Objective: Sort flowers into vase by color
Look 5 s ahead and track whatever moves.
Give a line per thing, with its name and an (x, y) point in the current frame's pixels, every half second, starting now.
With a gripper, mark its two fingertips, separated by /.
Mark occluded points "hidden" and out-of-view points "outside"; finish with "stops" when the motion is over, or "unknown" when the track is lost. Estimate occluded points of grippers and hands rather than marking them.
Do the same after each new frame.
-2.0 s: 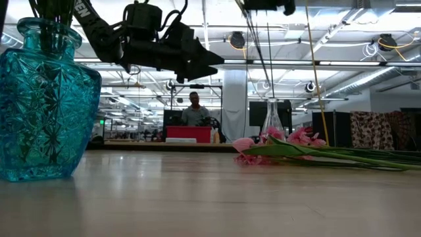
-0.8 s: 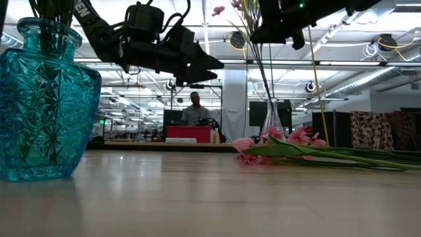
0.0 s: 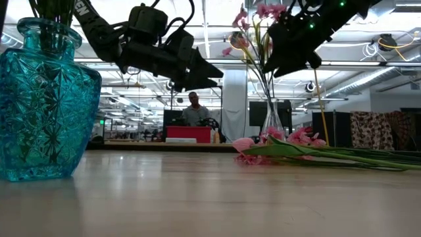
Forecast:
pink blossom sprig: (303, 147) (303, 147) (303, 147) (303, 147) (301, 147) (300, 147) (300, 147) (299, 146) (297, 136) (295, 89) (282, 34)
robot's right gripper: (262, 72)/(272, 76) (284, 74)/(296, 80) (317, 81)/(323, 91) (348, 140)/(341, 140) (341, 167)/(339, 164) (325, 155)/(324, 154) (354, 143)/(354, 141) (343, 158)/(345, 154) (346, 175)/(346, 175) (332, 113)/(332, 113) (302, 5)/(302, 5)

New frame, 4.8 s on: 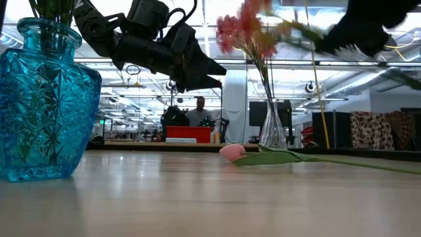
pink blossom sprig: (293, 36) (267, 30) (242, 24) (230, 20) (236, 20) (235, 20) (235, 21) (234, 23) stops
robot's left gripper: (220, 84)/(224, 73) (223, 81)/(225, 68) (233, 30)/(233, 12) (233, 40)/(231, 24) (230, 59)/(228, 47) (232, 48)/(226, 31) (231, 48)/(229, 40) (228, 60)/(228, 59) (226, 68)/(226, 67) stops
robot's right gripper: (318, 56)/(318, 56) outside outside outside outside outside outside outside outside outside outside

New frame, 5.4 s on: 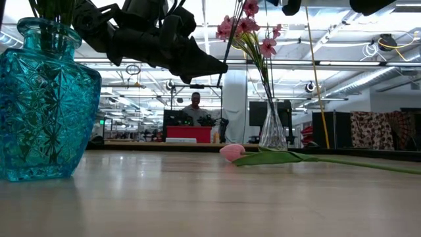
pink blossom sprig: (234, 25) (234, 24) (283, 18) (299, 28) (303, 24) (303, 28) (296, 29) (293, 30) (289, 31) (284, 34) (288, 33)
robot's left gripper: (225, 69)/(225, 69) (225, 69)/(225, 67) (222, 83)/(221, 76) (221, 79)/(225, 74) (226, 63)/(230, 58) (257, 75)/(263, 72) (261, 70)/(267, 67) (260, 74)/(263, 73) (263, 64)/(263, 64) stops
robot's right gripper: outside outside outside outside outside outside outside (288, 3)/(288, 3) (286, 4)/(286, 4) (276, 19)/(276, 19) (285, 5)/(286, 6)

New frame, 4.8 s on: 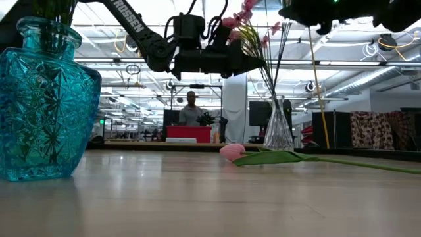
pink blossom sprig: (285, 33) (291, 33) (287, 34) (283, 36) (280, 38) (284, 39) stops
pink tulip: (295, 157) (295, 157) (295, 157) (295, 157) (295, 157) (295, 157) (295, 157) (295, 157) (294, 157) (291, 148) (293, 104)
robot's right gripper: (278, 14)/(278, 14) (286, 9)/(286, 9) (279, 19)/(279, 19) (272, 29)/(273, 29) (267, 45)/(268, 45) (269, 59)/(275, 62) (288, 73)/(295, 80) (314, 103)/(313, 112) (328, 157)/(321, 161) (322, 174)/(321, 174) (322, 119)/(322, 119)

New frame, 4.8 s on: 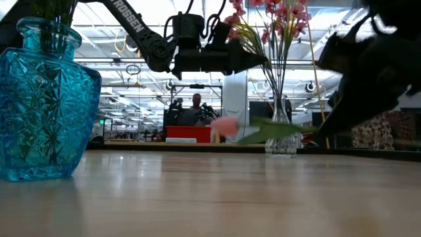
pink tulip: (286, 130) (307, 51) (342, 27) (333, 24) (306, 23) (297, 21) (292, 21) (292, 24) (296, 26) (300, 28) (316, 28)
robot's left gripper: (264, 59)/(266, 58) (258, 62)/(262, 58) (234, 75)/(235, 68) (255, 46)/(251, 35) (290, 32)/(300, 20) (294, 38)/(302, 31) (294, 39)/(295, 38) (281, 71)/(281, 71) (281, 73)/(281, 73) (281, 72)/(282, 72) (268, 81)/(277, 77)
robot's right gripper: (319, 142)/(319, 142) (320, 65)/(320, 65) outside outside outside outside outside outside outside/(300, 2) outside (322, 8)/(322, 8)

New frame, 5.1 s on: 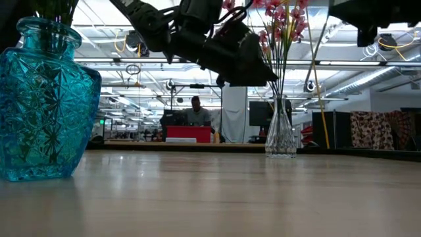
pink blossom sprig: (253, 45) (253, 45) (253, 45) (253, 45) (252, 44) (251, 42) (250, 45) (249, 47) (248, 49) stops
pink blossom sprig: (285, 41) (285, 41) (285, 41) (285, 41) (281, 42) (275, 42) (277, 43) (276, 43) (272, 44) stops
pink tulip: (324, 28) (332, 21) (325, 21) (317, 25) (310, 30) (303, 36) (301, 30) (294, 32) (284, 40) (277, 47) (274, 52)
clear glass vase: (281, 130) (281, 130) (281, 130) (281, 130) (275, 130) (268, 130) (272, 130) stops
robot's left gripper: (266, 82)/(275, 78) (262, 81)/(270, 77) (263, 81)/(270, 77) (264, 88)/(271, 85) (264, 86)/(271, 82) (263, 86)/(270, 83) (258, 96)/(265, 93) (264, 103)/(272, 101) stops
robot's right gripper: (327, 11)/(327, 11) (338, 11)/(338, 11) (324, 20)/(324, 20) (315, 27)/(315, 27) (308, 36)/(308, 36) (301, 40)/(301, 40) (301, 31)/(301, 31) (293, 32)/(293, 32) (284, 43)/(284, 43) (277, 55)/(277, 55) (274, 67)/(274, 67)

